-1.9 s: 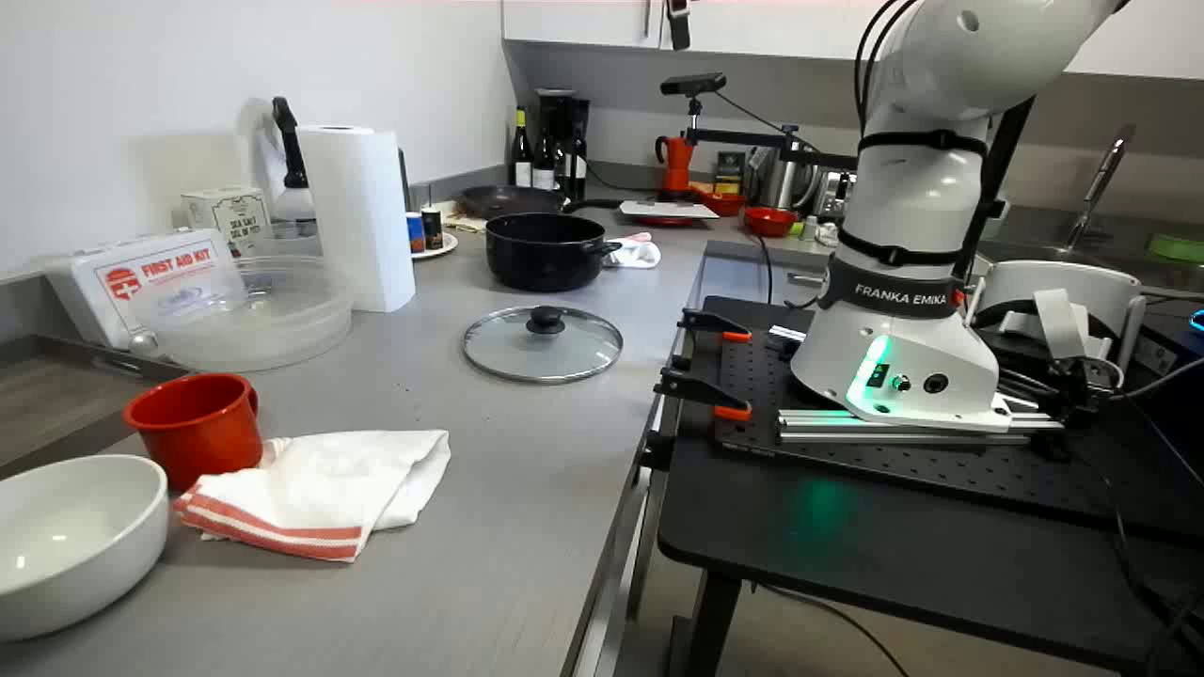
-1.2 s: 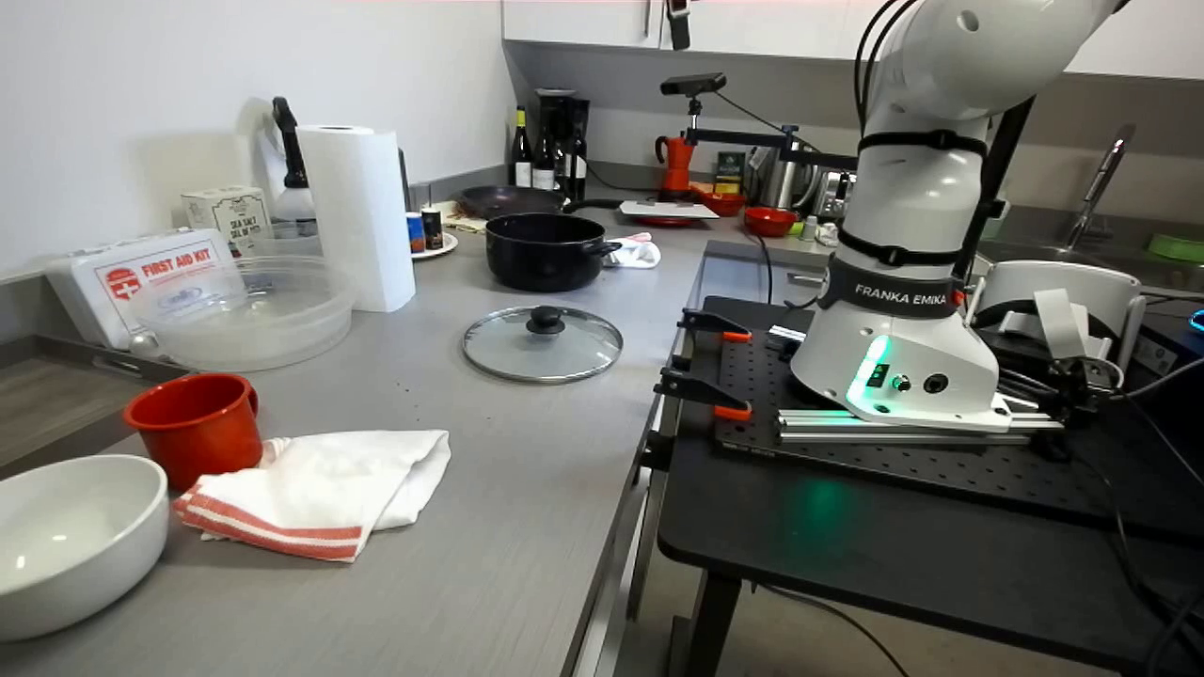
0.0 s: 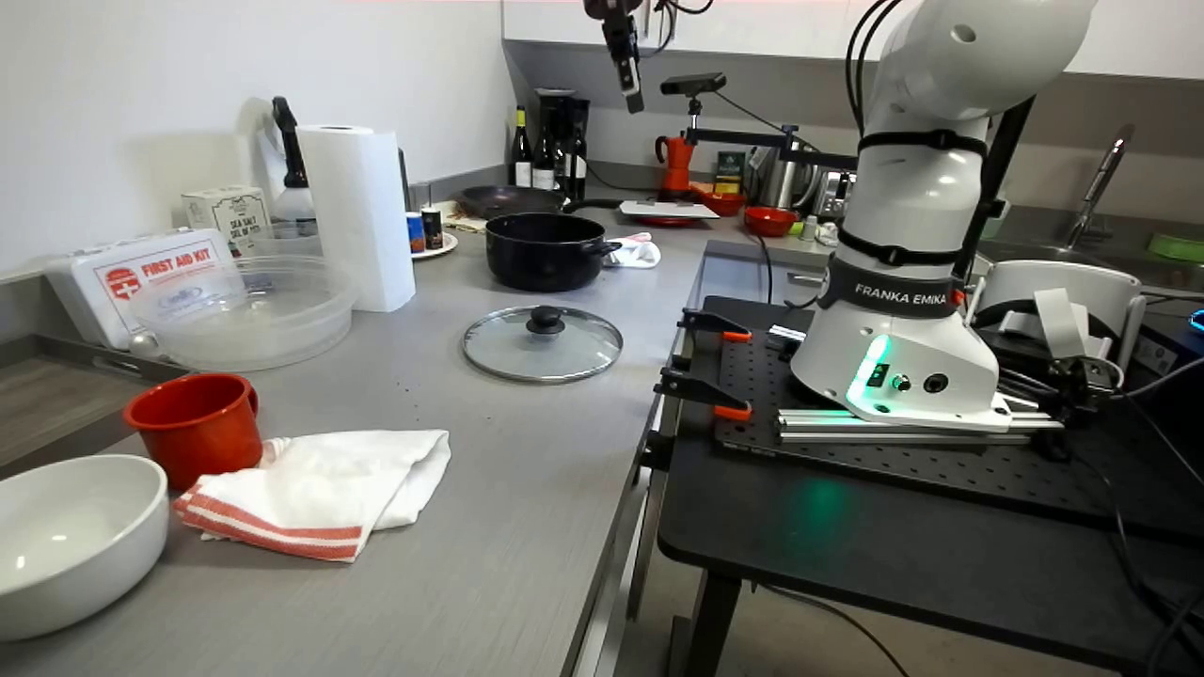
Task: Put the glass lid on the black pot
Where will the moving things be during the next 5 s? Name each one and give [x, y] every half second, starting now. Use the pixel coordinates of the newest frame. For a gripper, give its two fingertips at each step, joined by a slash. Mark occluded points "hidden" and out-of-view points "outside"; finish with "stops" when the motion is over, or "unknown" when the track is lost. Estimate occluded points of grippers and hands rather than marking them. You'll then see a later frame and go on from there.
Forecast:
gripper: [637, 112]/[631, 98] [613, 148]/[606, 142] [588, 179]/[581, 180] [565, 209]/[557, 215] [541, 234]/[533, 245] [529, 258]/[522, 273] [531, 274]/[524, 290] [537, 286]/[531, 305] [546, 298]/[541, 319] [546, 305]/[543, 327] [544, 314]/[542, 327]

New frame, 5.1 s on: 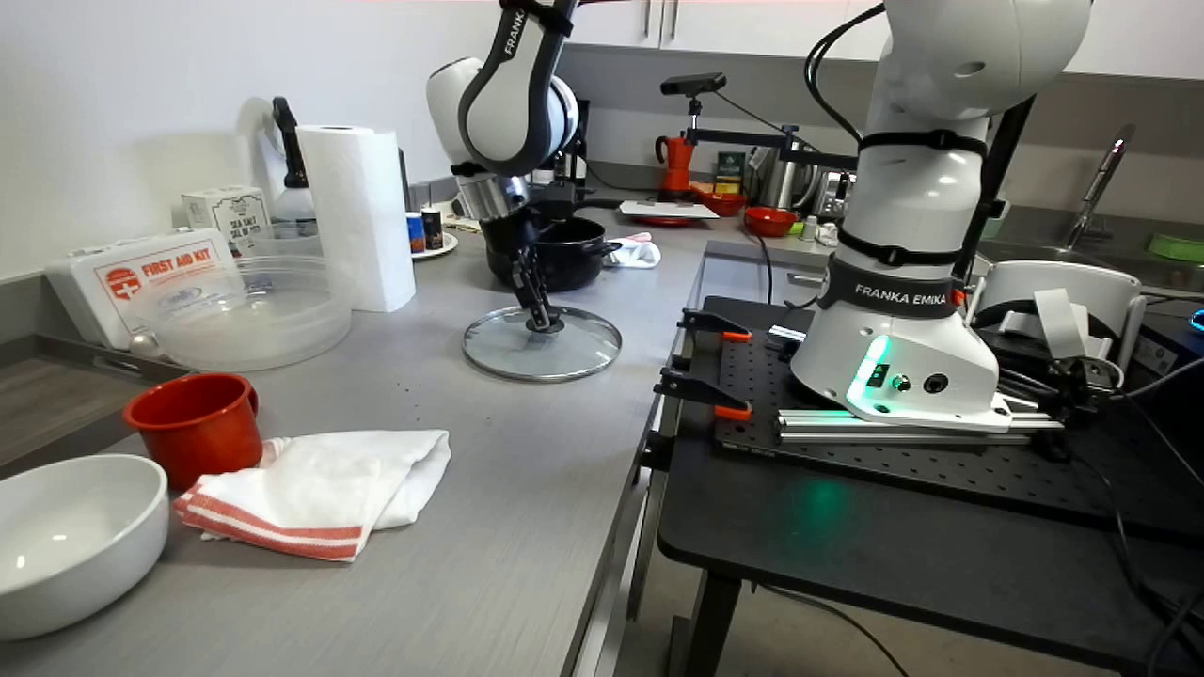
glass lid with black knob: [542, 340] [521, 317] [499, 294] [478, 261] [458, 209] [462, 168] [471, 151] [485, 159] [503, 169] [520, 184] [529, 199]
gripper: [544, 314]/[542, 326] [541, 313]/[539, 326] [513, 282]/[511, 294] [483, 234]/[481, 245] [468, 179]/[463, 188] [472, 135]/[463, 140] [486, 128]/[474, 130] [501, 142]/[487, 142] [519, 150]/[505, 150] [535, 166]/[520, 166] [543, 183]/[528, 183]

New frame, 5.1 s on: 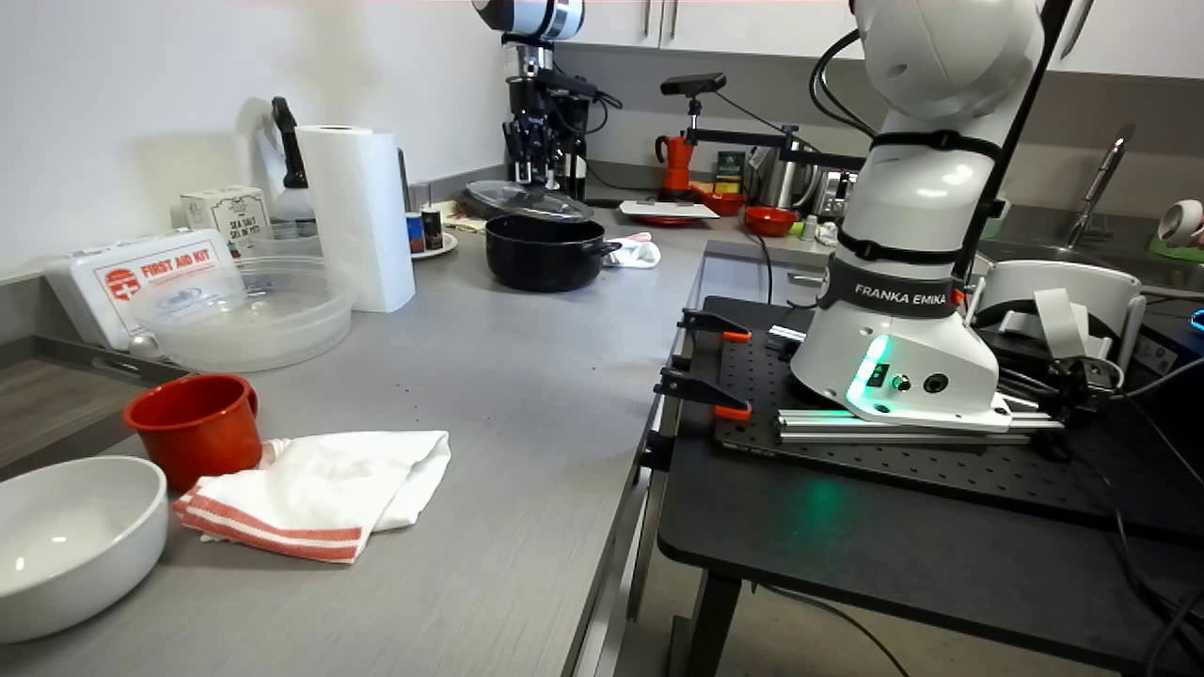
glass lid with black knob: [530, 201] [534, 207] [538, 212] [540, 219] stops
gripper: [543, 184]/[528, 184] [548, 190]/[532, 191] [551, 195]/[535, 196] [552, 203]/[536, 204] stops

